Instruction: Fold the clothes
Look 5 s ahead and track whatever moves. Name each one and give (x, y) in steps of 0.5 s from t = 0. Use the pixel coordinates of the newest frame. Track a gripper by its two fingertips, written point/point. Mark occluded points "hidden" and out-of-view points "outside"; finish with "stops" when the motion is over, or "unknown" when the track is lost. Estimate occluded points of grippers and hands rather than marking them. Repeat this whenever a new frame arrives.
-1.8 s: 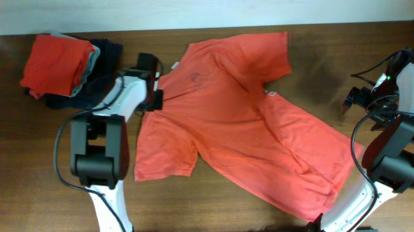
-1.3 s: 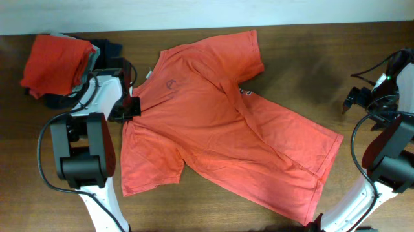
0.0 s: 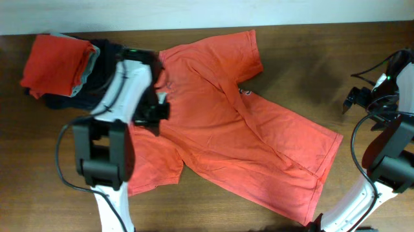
robot's left gripper: (158, 135)/(158, 135) (158, 138)/(158, 138) (142, 173)/(142, 173) (139, 169)/(139, 169) (122, 175)/(122, 175) (108, 183)/(108, 183) (100, 171)/(100, 171) (109, 115)/(109, 115) (147, 68)/(147, 68) (179, 36)/(179, 36) (190, 48)/(190, 48)

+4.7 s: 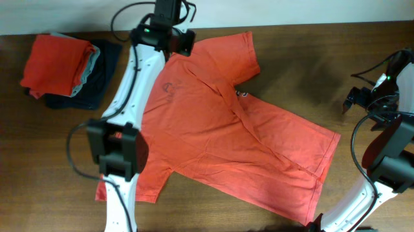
robot's left gripper: (185, 40)/(185, 40) (193, 51)/(193, 51) (188, 56)/(188, 56) (167, 58)/(167, 58) (157, 63)/(157, 63) (169, 51)/(169, 51) (204, 56)/(204, 56) (205, 69)/(205, 69) (206, 70)/(206, 70) (214, 64)/(214, 64) (220, 57)/(220, 57)

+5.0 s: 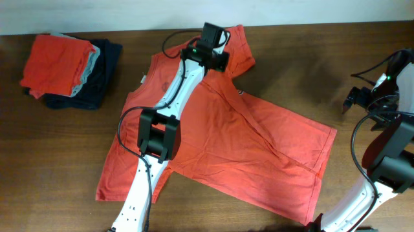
robot's left gripper: (220, 57)/(220, 57) (193, 47)/(195, 47) (121, 25)/(150, 21) stops
robot's right gripper: (343, 113)/(371, 129) (343, 113)/(371, 129) (343, 113)/(371, 129) (343, 113)/(371, 129) (343, 113)/(371, 129) (340, 106)/(365, 123) (319, 105)/(341, 121) (262, 116)/(290, 111) (259, 123)/(273, 118) (260, 129)/(267, 127) (260, 134)/(266, 132)

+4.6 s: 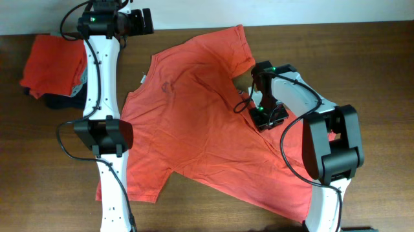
robot's right gripper: (260, 131)/(268, 129) (258, 136)/(267, 133) (260, 133)/(260, 133) (277, 118)/(277, 118) (292, 90)/(293, 90) (294, 75)/(308, 72) (288, 69)/(288, 69) (306, 98)/(306, 98) (305, 111)/(305, 111) (308, 115)/(308, 115) (314, 113)/(314, 113)

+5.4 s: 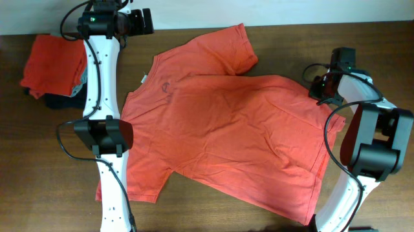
red-orange t-shirt: (219, 123) (219, 123) (219, 123) (220, 123) (224, 121) (231, 119) (236, 117) stops
robot's right gripper: (319, 96)/(319, 96) (355, 80)/(356, 80) (335, 111)/(335, 111) (324, 117)/(324, 117) (333, 96)/(333, 96) (342, 87)/(342, 87) (363, 51)/(385, 58) (361, 52)/(392, 62) stops

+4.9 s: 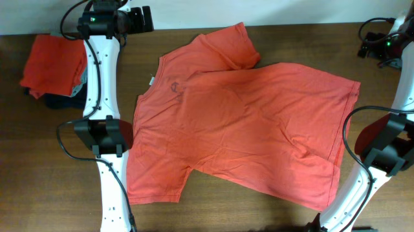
robot's left gripper: (123, 23)/(152, 19) (147, 19)/(153, 18) (213, 36)/(213, 36) (187, 40)/(187, 40) (176, 52)/(176, 52) (171, 61)/(171, 61) (165, 75)/(165, 75) (165, 74)/(165, 74) (191, 43)/(191, 43) (200, 54)/(200, 54) (189, 51)/(189, 51)

